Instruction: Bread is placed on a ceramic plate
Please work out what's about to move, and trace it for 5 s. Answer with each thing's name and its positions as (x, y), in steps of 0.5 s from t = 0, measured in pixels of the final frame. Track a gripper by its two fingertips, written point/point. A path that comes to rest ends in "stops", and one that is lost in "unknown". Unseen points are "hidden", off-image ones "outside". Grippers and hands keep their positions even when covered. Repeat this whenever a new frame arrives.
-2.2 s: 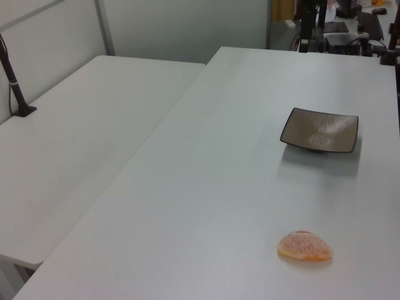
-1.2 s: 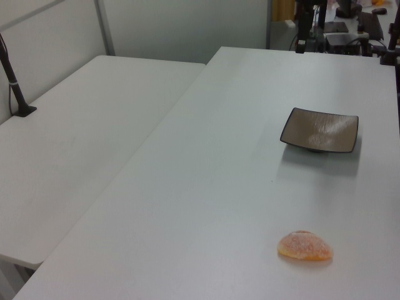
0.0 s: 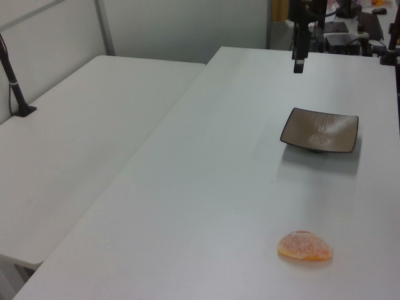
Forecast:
bread roll: (305, 246) (305, 246) (305, 246) (305, 246) (305, 246) (305, 246) (305, 246) (305, 246) (304, 247) (303, 242) (306, 205)
gripper: (296, 61)/(298, 73) (295, 71)/(299, 85) (304, 95)/(311, 113) (308, 135)/(317, 157) (306, 179)/(316, 203) (306, 206)/(317, 232) (310, 227)/(320, 255) (308, 231)/(317, 259) (306, 239)/(312, 258) (305, 243)/(307, 250) (309, 210)/(311, 216)

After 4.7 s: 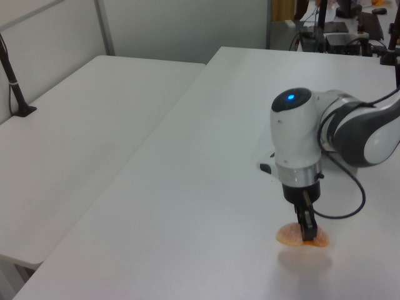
bread roll: (302, 236) (310, 177) (315, 122) (317, 87) (321, 78) (323, 98) (321, 116) (318, 129) stops
gripper: (305, 236)/(307, 242) (312, 183)/(314, 189) (321, 116)/(322, 120) (322, 81)/(322, 85) (326, 76)/(326, 80) (327, 94)/(328, 98) (324, 117)/(325, 123) (321, 128)/(322, 135) (319, 120)/(321, 134) (316, 95)/(317, 110) (323, 53)/(324, 66)

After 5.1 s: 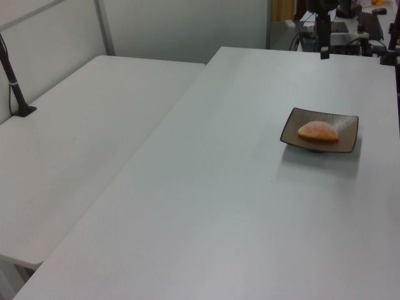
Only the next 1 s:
gripper: (324, 46)/(325, 59) (323, 32)/(322, 43) (300, 30)/(297, 40)

